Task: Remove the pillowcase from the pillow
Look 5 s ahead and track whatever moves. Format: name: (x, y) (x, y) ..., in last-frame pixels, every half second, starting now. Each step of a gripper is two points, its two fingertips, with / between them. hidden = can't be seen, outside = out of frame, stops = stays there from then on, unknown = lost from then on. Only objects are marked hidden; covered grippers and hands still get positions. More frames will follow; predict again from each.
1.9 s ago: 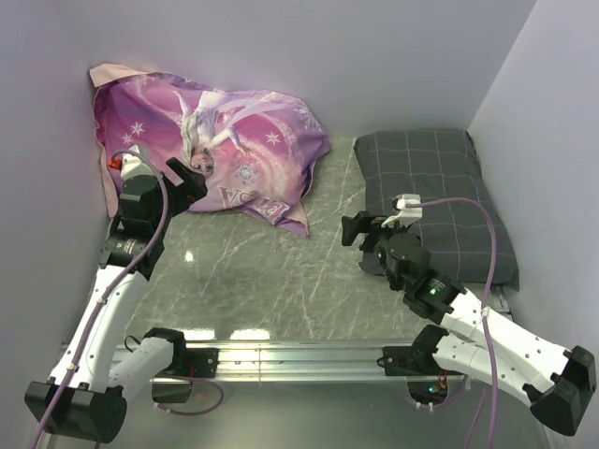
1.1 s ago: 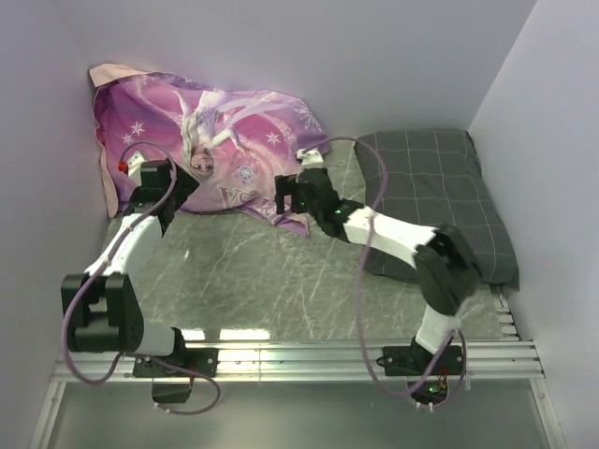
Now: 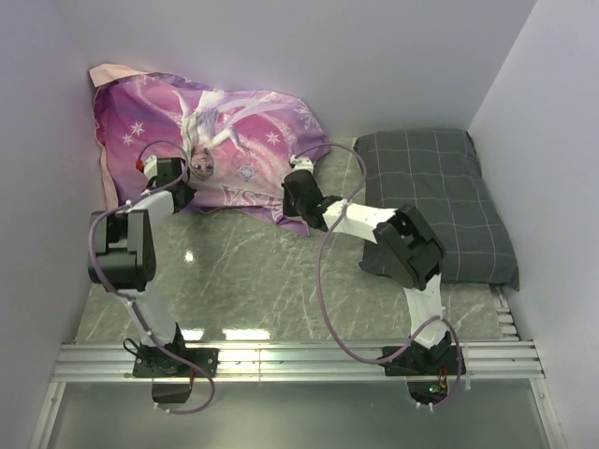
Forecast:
pink and purple pillowcase: (210, 150) (220, 182) (216, 210) (212, 221) (211, 220) (207, 218) (204, 212) (204, 208) stops
white pillow: hidden hidden (211, 214) (202, 211) (202, 211) (200, 209) (202, 204) stops
robot's left gripper: (187, 197)/(187, 197) (170, 149)/(170, 149) (213, 128)/(213, 128) (227, 120)/(256, 114) (230, 189)/(261, 187) (233, 220)/(260, 218) (231, 197)/(231, 197) (219, 194)/(231, 191) (259, 187)/(293, 192) (266, 224)/(298, 230) (281, 217)/(281, 217)
robot's right gripper: (286, 204)/(286, 204) (303, 154)/(303, 154) (305, 181)/(305, 181) (295, 188)/(309, 191) (303, 175)/(322, 177) (271, 242)/(288, 237) (325, 234)/(325, 234) (325, 241)/(325, 241) (323, 241)/(323, 241) (324, 236)/(324, 236) (301, 243)/(315, 242)

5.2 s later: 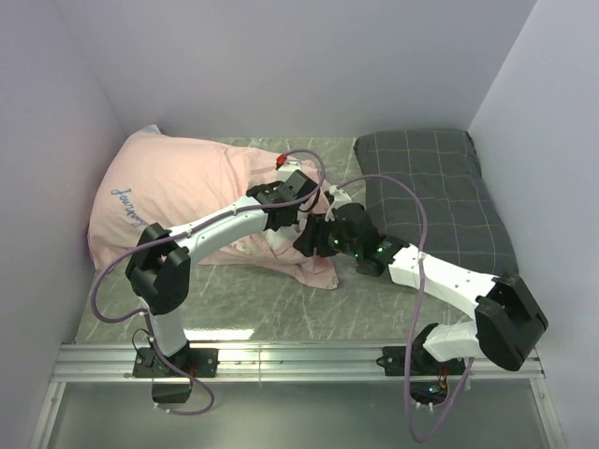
pink and purple pillowcase: (204, 205) (203, 202) (203, 205) (203, 208) (206, 211) (208, 212) (215, 217) (216, 213) (221, 200) stops
white pillow: (204, 201) (204, 198) (205, 202) (206, 206) (206, 207) (208, 208) (223, 210) (242, 197) (244, 178) (236, 190) (236, 193)
robot's left gripper: (282, 217)/(282, 217) (279, 210)/(279, 210) (269, 178)/(269, 178) (260, 213)/(260, 213) (263, 215)/(263, 215) (266, 218)/(266, 218) (269, 217)/(269, 217) (251, 174)/(251, 174) (276, 139)/(276, 139) (295, 156)/(295, 156) (300, 162)/(300, 162)
robot's right gripper: (294, 244)/(310, 242) (300, 242)/(300, 242) (312, 253)/(312, 253) (295, 231)/(297, 232) (308, 228)/(325, 227) (293, 202)/(309, 201) (346, 186)/(347, 187) (285, 193)/(289, 195) (279, 226)/(292, 228) (315, 234)/(334, 234) (310, 238)/(334, 235)

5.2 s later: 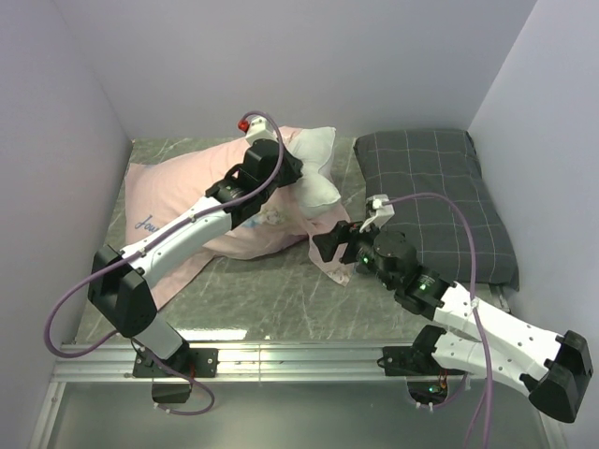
pink and purple pillowcase: (223, 205) (223, 205) (224, 207) (225, 207) (225, 206) (225, 206) (225, 206) (228, 206) (209, 216) (196, 224) (197, 226)
white pillow: (236, 194) (234, 194) (233, 197) (234, 199) (234, 197) (235, 197) (235, 197) (242, 194) (249, 200) (255, 210) (258, 218)
robot's left gripper: (299, 162)/(299, 162) (301, 166)/(301, 166) (289, 170)/(301, 167) (228, 179)/(258, 171) (212, 213)/(235, 206) (207, 199)/(207, 199) (217, 207)/(238, 200) (210, 192)/(210, 192) (133, 189)/(133, 189) (146, 213)/(149, 210) (136, 178)/(161, 162)
robot's right gripper: (314, 235)/(339, 231) (298, 200)/(328, 197) (308, 194)/(308, 194) (310, 187)/(312, 187) (310, 186)/(312, 186) (312, 184)/(314, 184) (312, 184)/(314, 184) (316, 181)/(318, 181) (338, 170)/(340, 170) (325, 251)/(341, 250) (316, 183)/(344, 185)

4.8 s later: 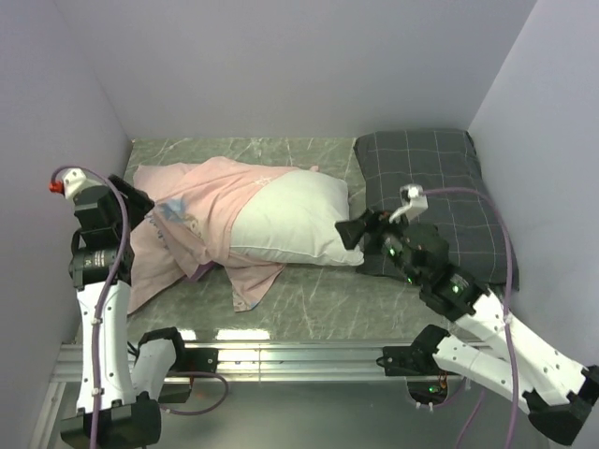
pink and purple pillowcase: (197, 226) (197, 226) (195, 230) (195, 232) (206, 237) (213, 236) (213, 236) (215, 236) (207, 241) (210, 234) (219, 215)
white pillow: (258, 218) (258, 219) (257, 222) (263, 223) (286, 215) (285, 225) (285, 225) (285, 223) (277, 228) (273, 213) (271, 204)
robot's left gripper: (126, 211)/(144, 193) (197, 145)/(224, 137) (235, 172)/(258, 171) (224, 169)/(224, 169) (166, 172)/(166, 172) (180, 159)/(207, 148) (209, 240)/(234, 231) (212, 235)/(212, 235) (168, 181)/(168, 181) (191, 170)/(202, 165) (171, 147)/(200, 136)
robot's right gripper: (335, 222)/(360, 223) (297, 191)/(318, 193) (307, 196)/(308, 196) (316, 188)/(317, 188) (336, 177)/(337, 178) (332, 182)/(355, 185) (289, 228)/(317, 219) (306, 223)/(306, 223) (297, 188)/(297, 188) (282, 179)/(282, 179) (287, 167)/(287, 167)

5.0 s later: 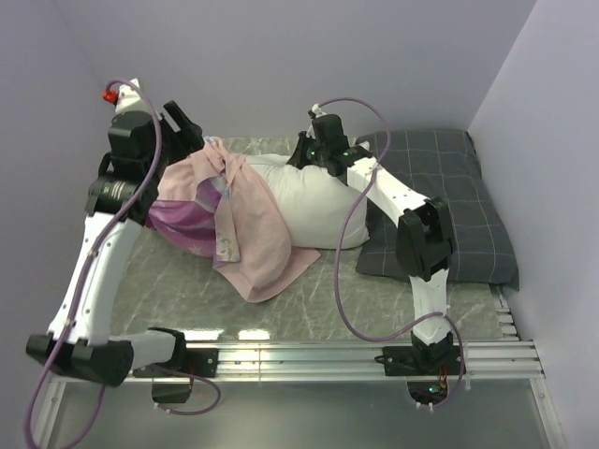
pink and purple pillowcase: (219, 215) (215, 213) (195, 211) (205, 206) (205, 205) (207, 189) (207, 189) (201, 191) (195, 209) (201, 209) (206, 206)
white pillow: (271, 204) (271, 204) (268, 207) (271, 200) (271, 197) (270, 194) (270, 194) (280, 209) (281, 217) (285, 211) (292, 206)
robot's left gripper: (172, 141)/(200, 129) (193, 199)/(212, 193) (113, 171)/(113, 171) (161, 168)/(161, 168) (163, 164)/(163, 164) (159, 168)/(182, 155) (224, 189)/(254, 183) (177, 189)/(177, 189) (165, 195)/(166, 194) (168, 197)/(184, 185) (185, 183)/(209, 171)
robot's right gripper: (287, 167)/(287, 167) (288, 167)/(288, 167) (292, 169)/(292, 169) (297, 152)/(316, 153) (272, 172)/(302, 161) (275, 188)/(275, 188) (276, 185)/(276, 185) (287, 182)/(287, 182) (299, 190)/(302, 189) (257, 202)/(286, 190) (253, 217)/(253, 217)

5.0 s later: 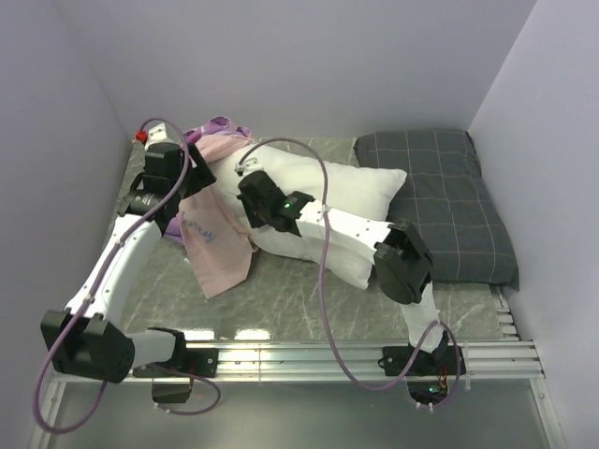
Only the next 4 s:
pink and purple pillowcase: (206, 206) (200, 196) (187, 187) (178, 207) (200, 222) stops
white pillow: (292, 206) (298, 207) (291, 210) (296, 210) (292, 191) (276, 196) stops
robot's left gripper: (186, 183)/(211, 171) (212, 225)/(230, 216) (156, 214)/(156, 214) (144, 203)/(144, 203) (167, 218)/(168, 217) (164, 204)/(175, 192) (190, 187)/(210, 182) (183, 201)/(207, 198) (186, 206)/(209, 203)
robot's right gripper: (253, 215)/(253, 215) (257, 205)/(257, 205) (269, 201)/(269, 201) (301, 192)/(301, 192) (304, 148)/(304, 148) (257, 175)/(262, 175) (249, 164)/(274, 163) (310, 201)/(337, 199) (321, 206)/(350, 205)

